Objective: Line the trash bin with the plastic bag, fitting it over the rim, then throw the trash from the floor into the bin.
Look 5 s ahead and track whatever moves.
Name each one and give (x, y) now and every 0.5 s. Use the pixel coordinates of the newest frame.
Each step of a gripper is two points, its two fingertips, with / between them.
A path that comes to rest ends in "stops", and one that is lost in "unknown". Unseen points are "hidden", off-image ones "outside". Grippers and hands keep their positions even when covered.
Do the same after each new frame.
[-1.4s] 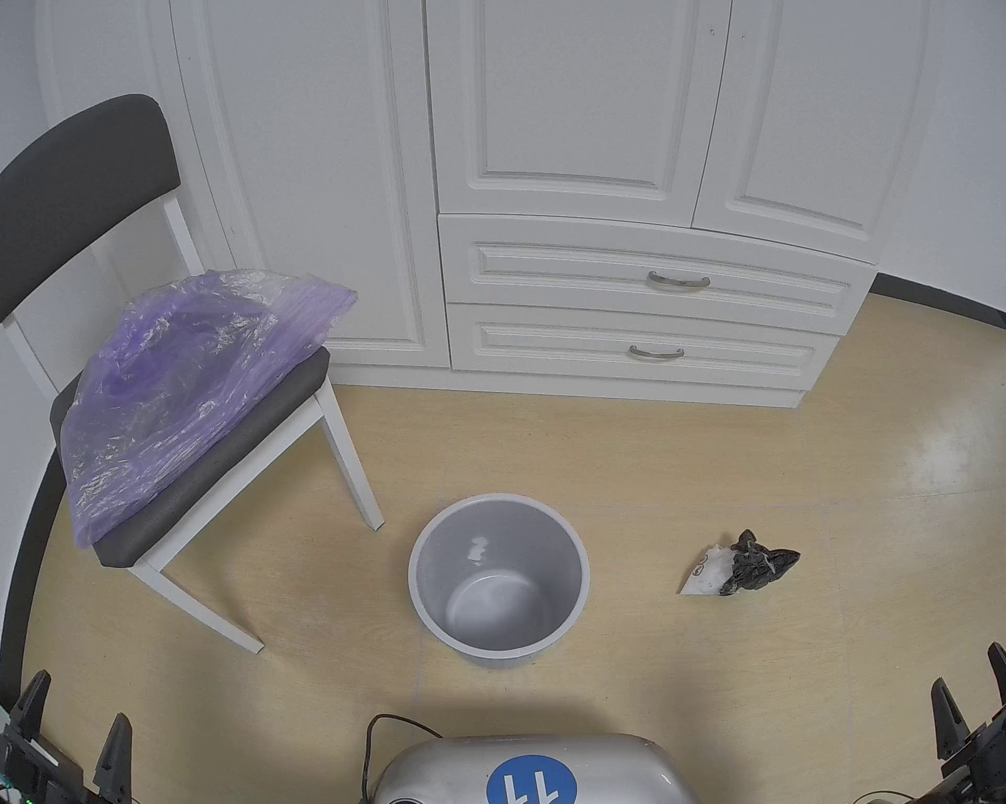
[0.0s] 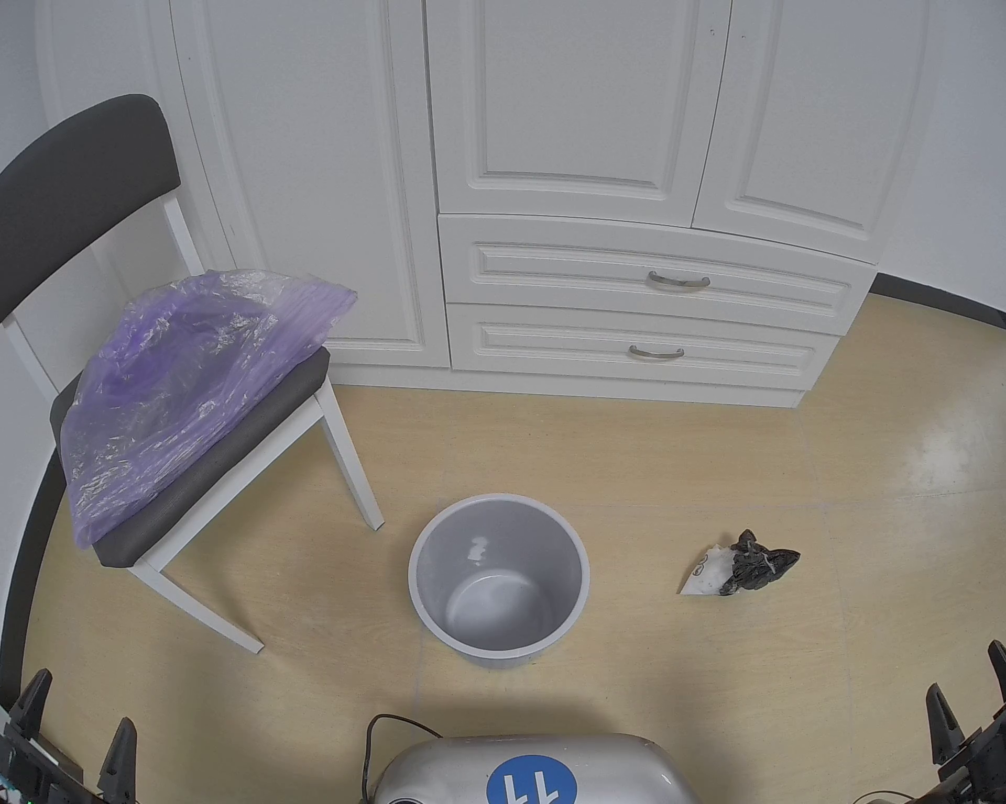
robot's left gripper: (48, 673)/(126, 719) (7, 640)/(71, 677) outside/(62, 673) outside/(73, 645) (2, 581)/(82, 629) (14, 510)/(82, 566) (21, 506)/(83, 557) (18, 492)/(79, 538) (22, 490)/(84, 530) (16, 481)/(78, 506) (7, 495)/(68, 496)
robot's right gripper: (934, 687)/(991, 646) (938, 683)/(992, 647) (937, 683)/(991, 647) (960, 671)/(999, 635) (997, 515)/outside (949, 395)/(985, 413) (935, 386)/(972, 406) (939, 380)/(975, 401) (944, 375)/(978, 397) (950, 367)/(983, 391) (957, 361)/(988, 387)

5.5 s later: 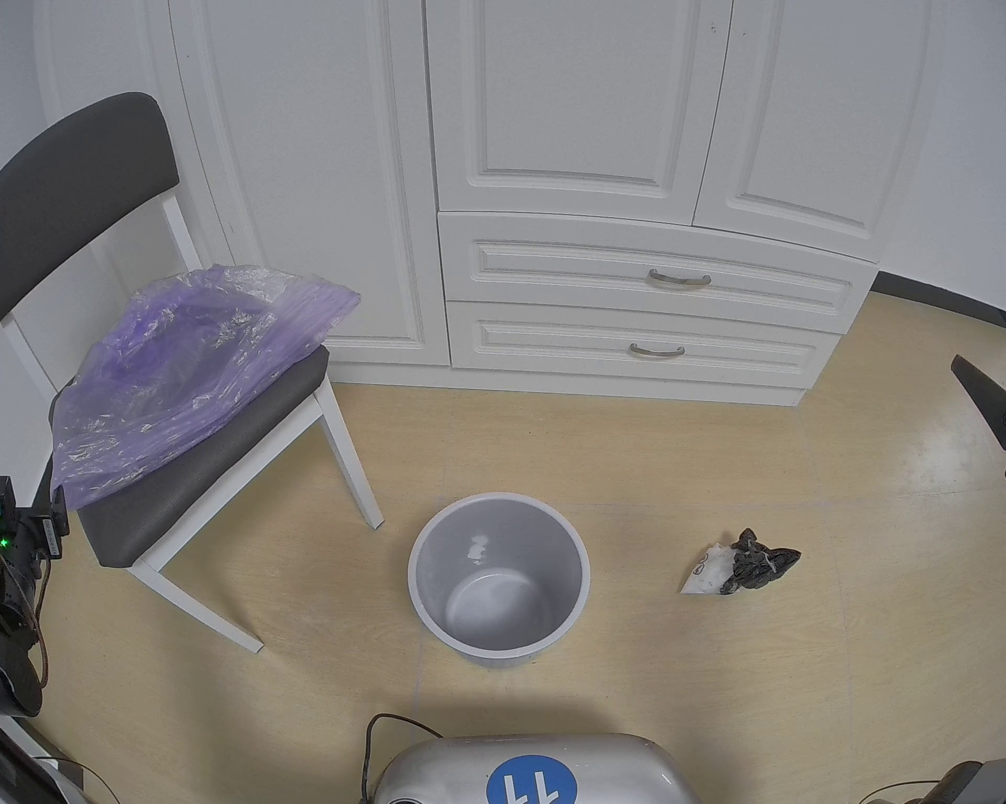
purple plastic bag: (186, 372) (182, 373) (179, 374) (184, 371) (203, 368) (232, 368) (261, 369) (299, 385) (324, 432) (316, 492) (306, 507)
robot's left gripper: outside/(55, 488) outside/(55, 485) (32, 492)/(36, 492) (46, 472)/(50, 472) (72, 414)/(76, 414) (133, 352)/(137, 353) (207, 341)/(212, 342) (231, 317)/(236, 319) (209, 281)/(214, 283) (187, 267)/(192, 269) (178, 260)/(182, 262)
robot's right gripper: (958, 363)/(988, 388) (958, 364)/(989, 389) (957, 368)/(988, 392) (954, 374)/(986, 397) (947, 391)/(981, 409) (937, 413)/(977, 420) (928, 450)/(974, 441) (925, 472)/(973, 449) (851, 538)/(904, 502) (811, 490)/(876, 473) (721, 478)/(796, 508)

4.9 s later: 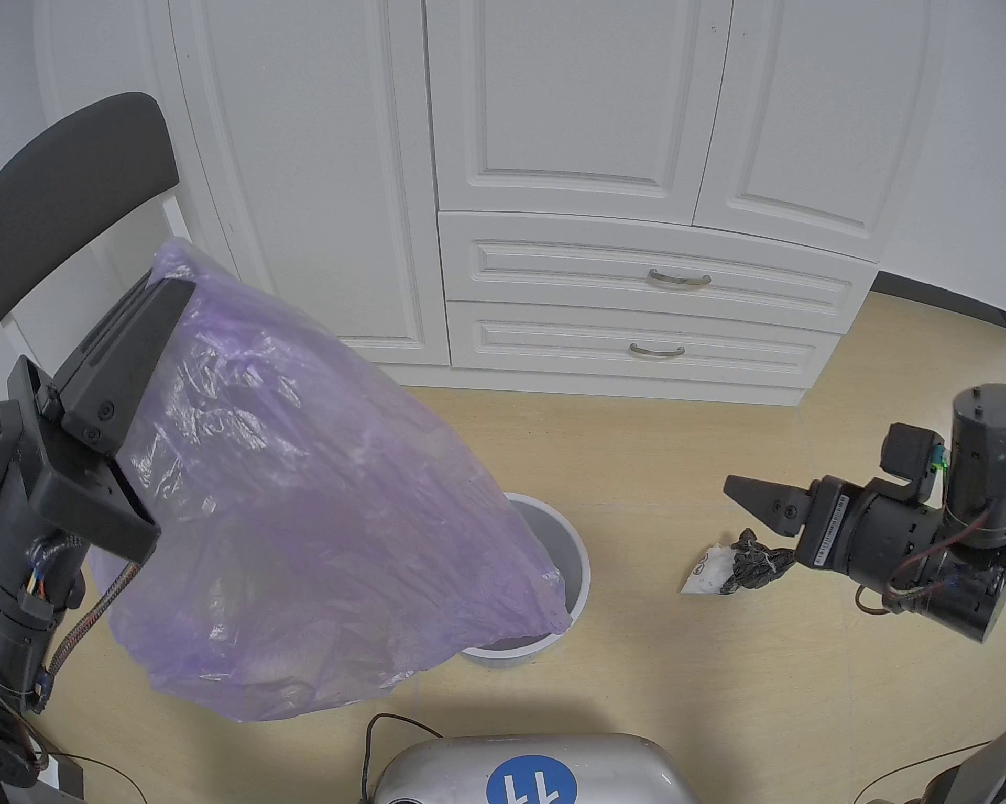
purple plastic bag: (308, 515) (296, 476) (283, 437) (271, 420) (256, 422) (245, 426) (241, 420) (243, 421) (246, 431) (245, 432) (236, 428)
robot's left gripper: (180, 262)/(185, 264) (158, 244)/(162, 246) (104, 171)/(106, 170) (82, 139)/(84, 138) (53, 115)/(53, 113) (45, 107)/(46, 105) (44, 105)/(43, 103) (41, 101)/(40, 99) (40, 99)/(39, 97) (41, 97)/(40, 94) (40, 90)/(39, 88)
robot's right gripper: (733, 484)/(807, 504) (683, 545)/(760, 577) (656, 633)/(725, 629) (612, 639)/(685, 631) (561, 607)/(633, 609) (549, 627)/(617, 626) (528, 628)/(591, 626) (513, 678)/(572, 666) (505, 667)/(565, 657) (487, 640)/(551, 641) (475, 630)/(546, 634)

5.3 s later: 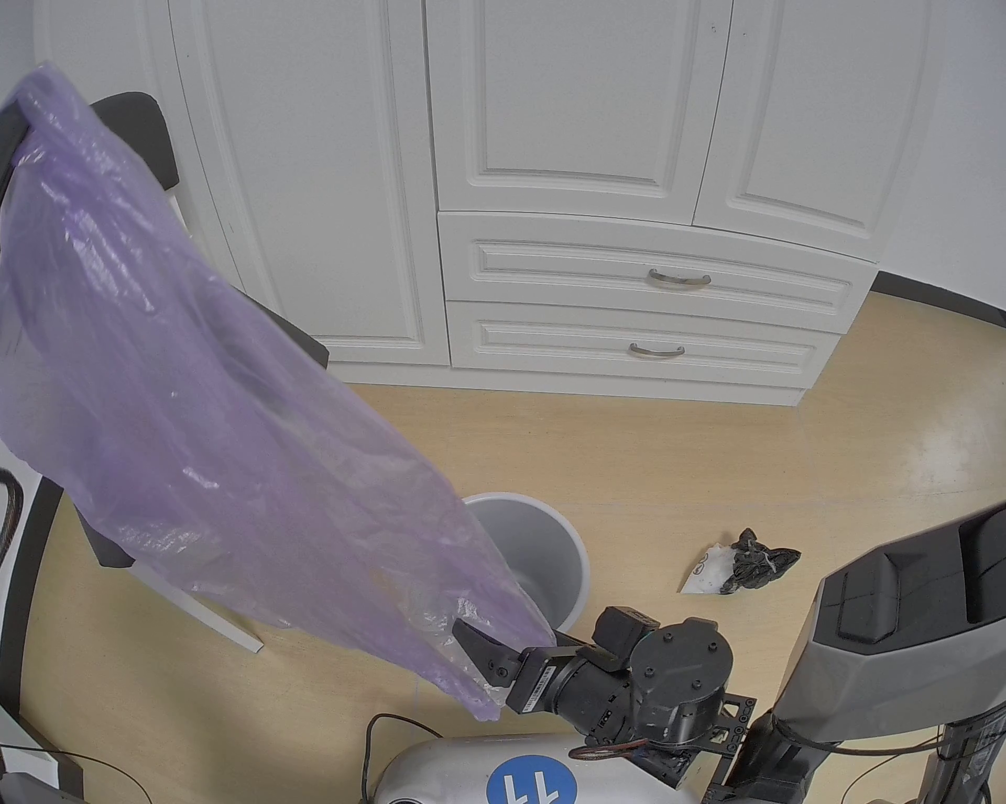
purple plastic bag: (233, 426) (230, 424) (232, 422) (236, 420) (240, 417) (243, 415) (240, 417) (233, 421) (275, 416) (343, 425) (377, 440)
robot's left gripper: (40, 87)/(40, 85) (44, 85)/(44, 82) (41, 76)/(40, 73) (42, 77)/(42, 74) (42, 78)/(42, 75) (41, 77)/(40, 74) (33, 72)/(32, 69) (29, 71)/(28, 68) (56, 112)/(56, 110) (123, 164)/(125, 164) (160, 197)/(163, 198)
robot's right gripper: (460, 626)/(535, 629) (452, 639)/(531, 637) (453, 648)/(531, 645) (454, 639)/(533, 635) (457, 631)/(537, 627) (460, 624)/(541, 621) (464, 626)/(545, 622) (479, 622)/(538, 619) (526, 593)/(530, 593) (580, 532)/(583, 533) (591, 521)/(594, 521)

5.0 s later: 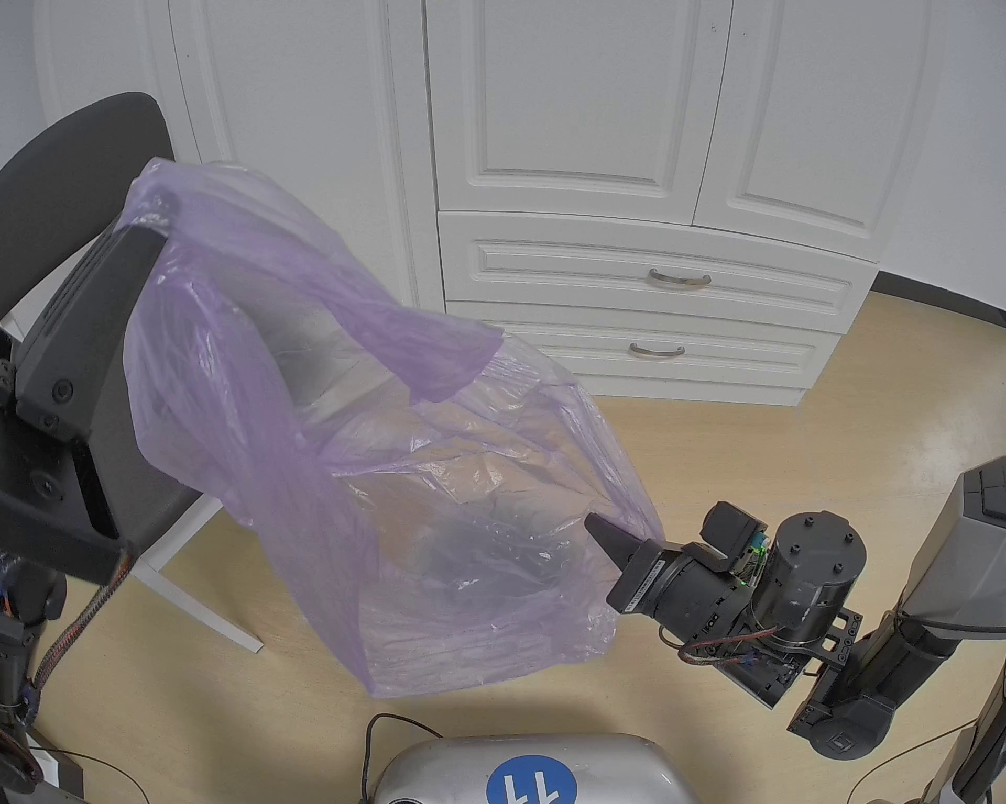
purple plastic bag: (377, 440) (421, 468) (524, 490) (607, 487) (591, 522) (566, 540) (556, 552) (571, 556) (607, 568) (597, 537) (564, 584)
robot's left gripper: (160, 197)/(163, 198) (252, 268)/(258, 272) (362, 380)/(368, 383) (345, 453)/(351, 455) (312, 454)/(317, 456) (283, 447)/(288, 449) (270, 445)/(275, 447) (311, 451)/(316, 454) (385, 452)/(391, 454) (444, 441)/(451, 444) (453, 469)/(459, 472)
robot's right gripper: (591, 521)/(594, 521) (623, 495)/(626, 496) (721, 430)/(724, 432) (795, 423)/(799, 424) (821, 488)/(825, 486) (827, 522)/(830, 520) (823, 539)/(826, 537) (818, 542)/(821, 540) (793, 493)/(797, 490) (711, 481)/(716, 479) (667, 538)/(672, 536)

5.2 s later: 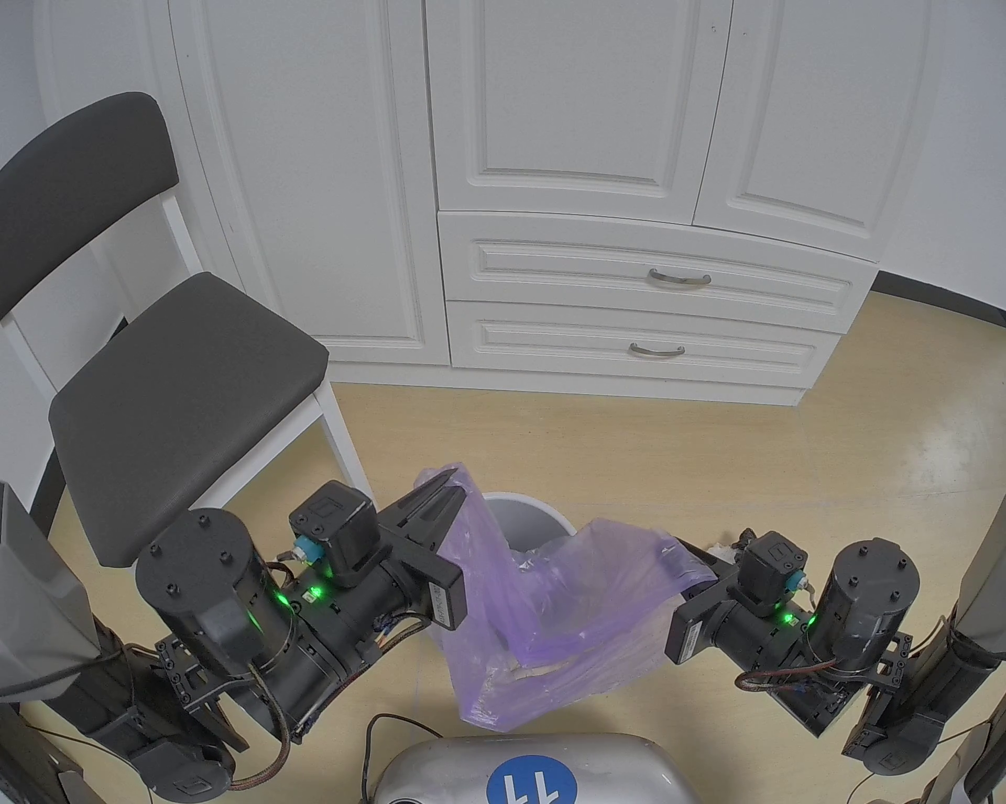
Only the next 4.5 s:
purple plastic bag: (550, 603) (547, 605) (531, 597) (518, 586) (533, 591) (531, 595) (523, 598) (524, 602) (531, 608) (532, 597)
robot's left gripper: (454, 476)/(460, 479) (454, 489)/(460, 491) (451, 502)/(457, 505) (456, 504)/(461, 506) (486, 512)/(492, 513) (476, 492)/(480, 493) (454, 506)/(458, 505) (416, 507)/(420, 507) (367, 530)/(371, 531) (348, 529)/(352, 530)
robot's right gripper: (662, 545)/(666, 543) (655, 558)/(660, 556) (631, 541)/(636, 540) (591, 541)/(596, 540) (623, 532)/(627, 532) (610, 539)/(614, 539) (597, 543)/(600, 543) (627, 540)/(631, 540) (679, 582)/(682, 581) (717, 602)/(720, 600)

